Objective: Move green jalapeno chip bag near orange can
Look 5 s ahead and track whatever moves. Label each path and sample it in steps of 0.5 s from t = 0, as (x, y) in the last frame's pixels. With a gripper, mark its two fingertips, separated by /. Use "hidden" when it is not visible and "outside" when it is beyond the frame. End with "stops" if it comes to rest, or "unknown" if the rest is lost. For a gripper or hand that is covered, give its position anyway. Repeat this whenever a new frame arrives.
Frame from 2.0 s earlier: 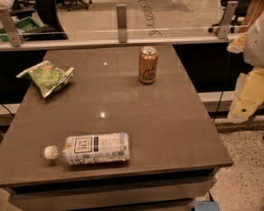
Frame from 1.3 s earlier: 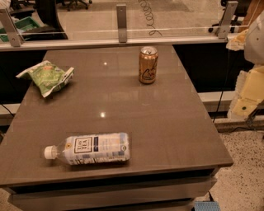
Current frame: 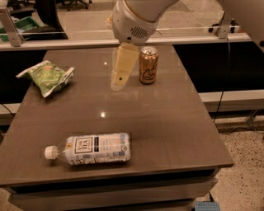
green jalapeno chip bag: (47, 78) (47, 78) (47, 78) (47, 78) (47, 78) (47, 78) (47, 78) (47, 78) (47, 76) (47, 72) (47, 69)
robot gripper with yellow fingers: (116, 88)/(106, 24) (93, 89)/(81, 24) (94, 89)/(82, 23) (87, 81)/(77, 21) (77, 82)/(73, 27) (66, 86)/(67, 38) (55, 91)/(58, 49) (48, 95)/(55, 56) (48, 91)/(54, 61) (51, 83)/(55, 65) (54, 75)/(55, 68)

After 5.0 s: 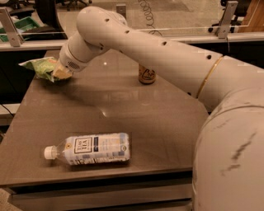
green jalapeno chip bag: (47, 69) (59, 60) (76, 45) (98, 29) (121, 13) (146, 9) (171, 5) (183, 19) (195, 34) (194, 47) (185, 60)
orange soda can: (148, 65) (148, 65) (148, 65) (148, 65) (148, 65) (148, 65) (148, 65) (148, 65) (148, 65) (147, 65) (143, 64)
robot gripper with yellow fingers: (54, 75)/(55, 68) (63, 61)/(65, 55) (77, 40)/(79, 35) (100, 22)/(102, 18) (123, 4)/(125, 0) outside outside outside (200, 25)/(202, 20) (197, 39)/(199, 34) (188, 53)/(190, 48)

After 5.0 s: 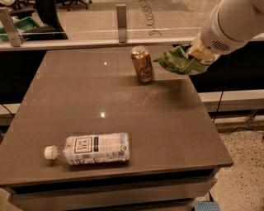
green jalapeno chip bag: (185, 60) (180, 69) (175, 72) (166, 72) (151, 72) (143, 76) (138, 80) (137, 83) stops
orange soda can: (143, 64) (121, 71) (113, 74) (112, 76) (112, 77) (109, 77) (104, 79) (103, 81) stops
robot gripper with yellow fingers: (188, 53)/(190, 48) (183, 63)/(184, 58) (177, 67)/(178, 62) (166, 70)/(168, 65) (149, 72)/(151, 67) (139, 80)/(142, 74) (134, 88)/(137, 80) (132, 93)/(138, 80) (128, 100)/(141, 73) (136, 109)/(154, 57) (153, 105)/(176, 38)

